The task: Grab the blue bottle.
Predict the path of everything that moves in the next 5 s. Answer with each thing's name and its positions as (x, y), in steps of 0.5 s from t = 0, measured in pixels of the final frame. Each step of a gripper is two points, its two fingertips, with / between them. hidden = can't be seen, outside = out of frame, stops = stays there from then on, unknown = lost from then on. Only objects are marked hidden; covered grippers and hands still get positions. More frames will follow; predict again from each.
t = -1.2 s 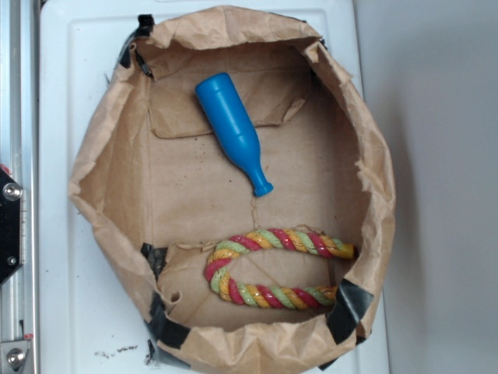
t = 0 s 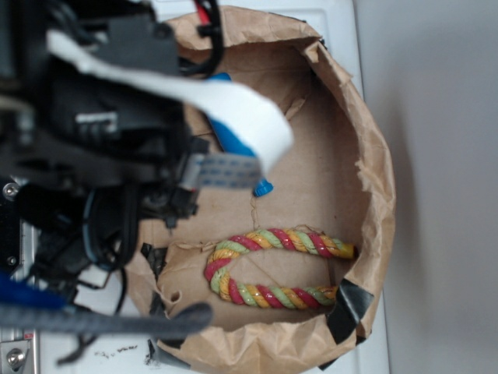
blue plastic bottle: (232, 130) (232, 130) (232, 130) (232, 130) (232, 130) (232, 130) (226, 133) (221, 136) (204, 141) (170, 155) (154, 188)
black robot gripper: (117, 222)/(128, 140) (194, 160)/(235, 103) (224, 154)/(268, 117) (227, 159)/(272, 125) (227, 160)/(272, 126) (225, 160)/(269, 126) (218, 157)/(251, 127) (214, 157)/(240, 129) (199, 163)/(224, 132) (169, 176)/(189, 144) (160, 208)/(170, 173)

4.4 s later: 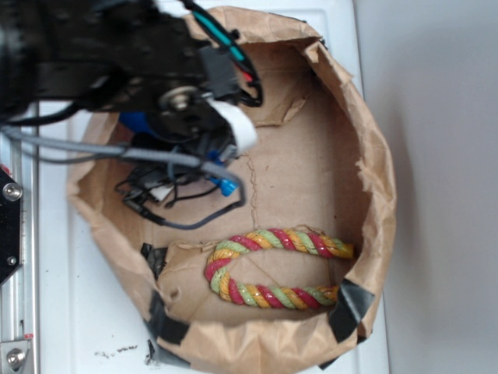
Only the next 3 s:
blue plastic bottle: (174, 148) (157, 181) (191, 189) (253, 171) (169, 188) (162, 186) (187, 179)
black robot gripper: (171, 170)/(193, 138) (161, 202)/(174, 167) (205, 212)/(210, 172) (276, 199)/(279, 154) (183, 212)/(186, 171) (169, 207)/(174, 168) (184, 200)/(191, 162)

